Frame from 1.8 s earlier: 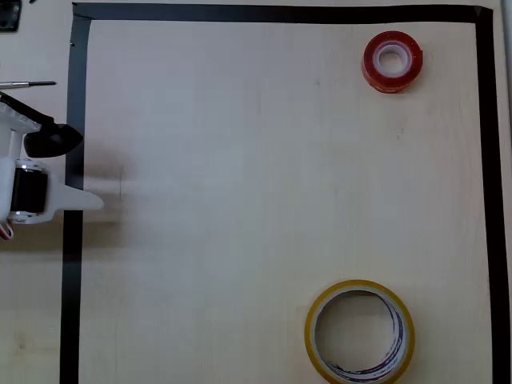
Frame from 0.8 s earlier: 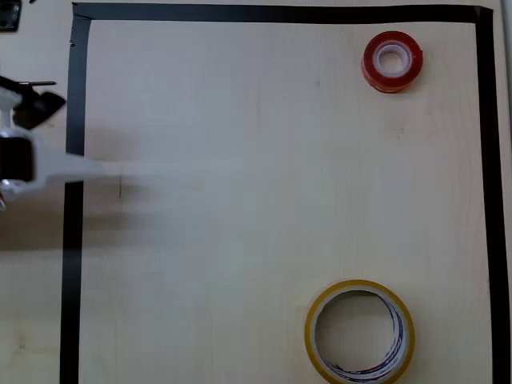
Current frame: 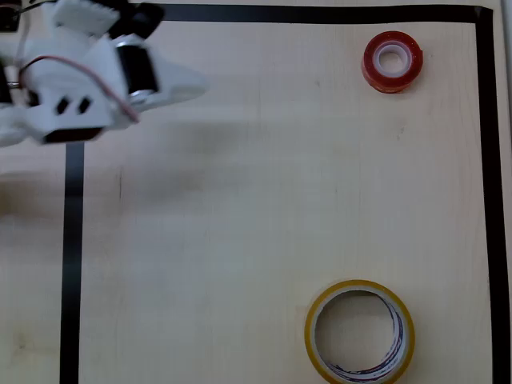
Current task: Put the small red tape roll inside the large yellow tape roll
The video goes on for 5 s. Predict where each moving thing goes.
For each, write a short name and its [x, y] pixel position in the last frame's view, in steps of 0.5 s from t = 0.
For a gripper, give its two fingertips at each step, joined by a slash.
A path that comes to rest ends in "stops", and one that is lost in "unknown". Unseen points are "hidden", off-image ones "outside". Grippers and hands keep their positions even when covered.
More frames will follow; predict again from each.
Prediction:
gripper: [206, 87]/[206, 87] [269, 65]/[269, 65] [309, 65]/[309, 65] [339, 69]/[339, 69] [376, 71]/[376, 71] [383, 53]/[383, 53] [393, 59]/[393, 59] [388, 60]/[388, 60] [379, 57]/[379, 57] [382, 70]/[382, 70] [374, 58]/[374, 58]

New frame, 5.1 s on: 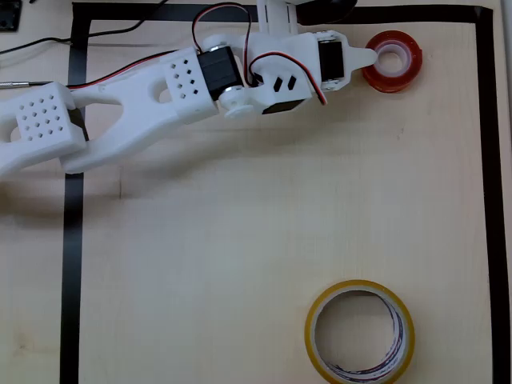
small red tape roll: [392, 62] [355, 62] [324, 70] [322, 100] [319, 112] [318, 113] [317, 112] [317, 112] [316, 111] [309, 104] [338, 210]
gripper: [373, 59]/[373, 59] [340, 72]/[340, 72] [332, 95]/[332, 95] [325, 127]/[325, 127] [317, 136]/[317, 136] [314, 94]/[316, 93] [288, 103]/[315, 101] [281, 104]/[308, 102] [283, 111]/[299, 110] [284, 112]/[294, 111] [352, 201]/[362, 203]

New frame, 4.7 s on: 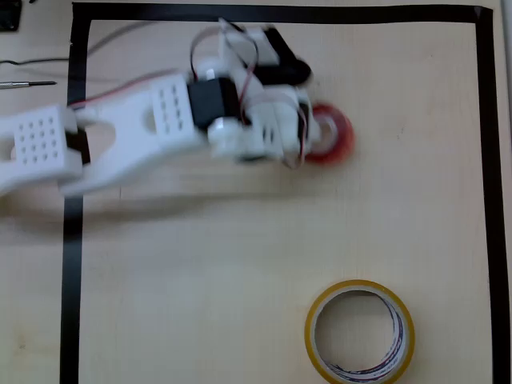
small red tape roll: [323, 134] [346, 248] [368, 361] [357, 349] [349, 343] [350, 343] [356, 337] [358, 323] stops
gripper: [300, 138]/[310, 139] [367, 238]/[376, 241] [352, 351]/[361, 357] [338, 334]/[347, 339] [327, 328]/[336, 334] [326, 329]/[337, 335] [327, 329]/[343, 339] [325, 294]/[325, 294] [280, 215]/[280, 215] [201, 200]/[201, 200] [83, 203]/[83, 203]

